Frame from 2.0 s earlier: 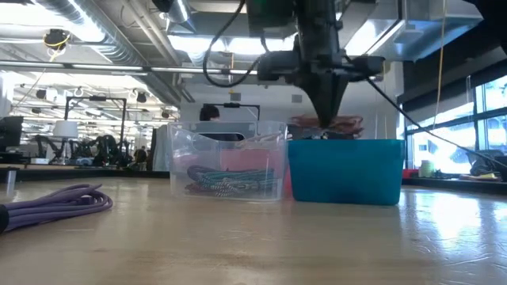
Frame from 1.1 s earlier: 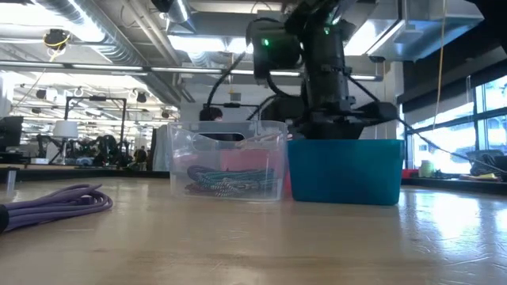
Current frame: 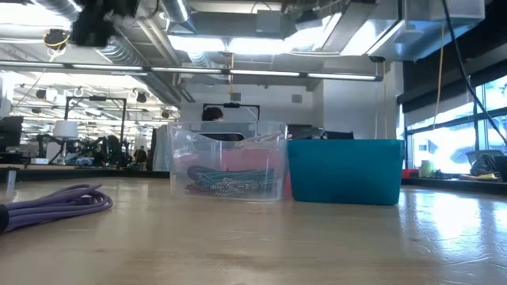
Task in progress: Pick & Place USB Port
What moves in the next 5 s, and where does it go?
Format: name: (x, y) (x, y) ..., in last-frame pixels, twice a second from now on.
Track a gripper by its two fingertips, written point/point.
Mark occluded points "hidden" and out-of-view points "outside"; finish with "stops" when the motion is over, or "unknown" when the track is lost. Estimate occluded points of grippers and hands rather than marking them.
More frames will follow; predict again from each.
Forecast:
purple coiled cable: (48, 208) (48, 208) (48, 208) (48, 208) (49, 191) (54, 146) (57, 111) hidden hidden hidden hidden
robot's left gripper: (123, 34)/(128, 14) (121, 72)/(139, 49) (65, 65)/(100, 33) outside/(52, 116) outside/(51, 185) (21, 237)/(48, 226) (94, 78)/(94, 77) outside outside outside outside

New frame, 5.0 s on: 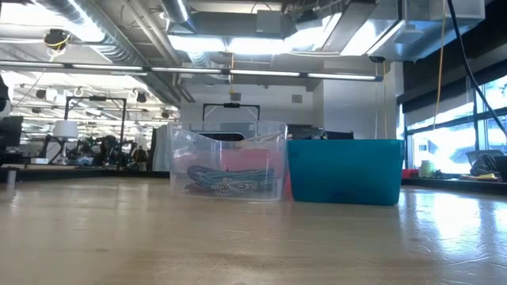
purple coiled cable: hidden hidden hidden hidden (345, 13) (338, 47) (335, 92) (331, 136) hidden hidden hidden
robot's left gripper: outside outside outside outside (261, 3)/outside (203, 51)/(210, 37) (187, 60)/(194, 51) (189, 59)/(194, 48) stops
robot's right gripper: outside outside outside outside (332, 6)/(333, 7) (317, 75)/(319, 76) (332, 114)/(335, 115) (336, 165)/(339, 166) (329, 158)/(339, 160) (314, 74)/(333, 77) outside

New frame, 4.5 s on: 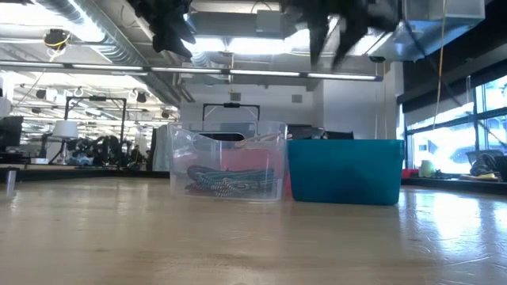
robot's left gripper: (191, 56)/(195, 45) (190, 58)/(195, 46) (190, 58)/(195, 46) (190, 58)/(195, 46) (190, 58)/(195, 46) (190, 58)/(195, 46) (190, 58)/(195, 46) (190, 58)/(195, 46) (190, 58)/(195, 46) (206, 51)/(213, 37) (210, 12)/outside
robot's right gripper: (314, 74)/(333, 77) outside outside (422, 29)/(422, 29) (407, 78)/(407, 78) (413, 123)/(413, 123) (403, 76)/(403, 76) (388, 81)/(387, 81) stops

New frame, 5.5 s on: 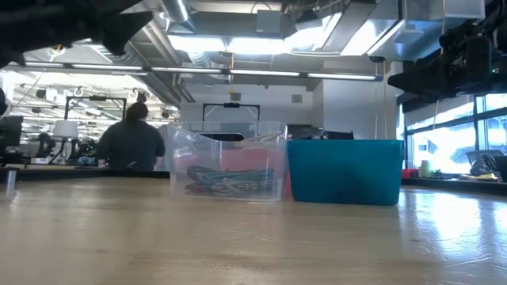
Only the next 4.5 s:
robot's left gripper: (156, 13)/outside (135, 23)/(125, 5) (140, 72)/(127, 61) stops

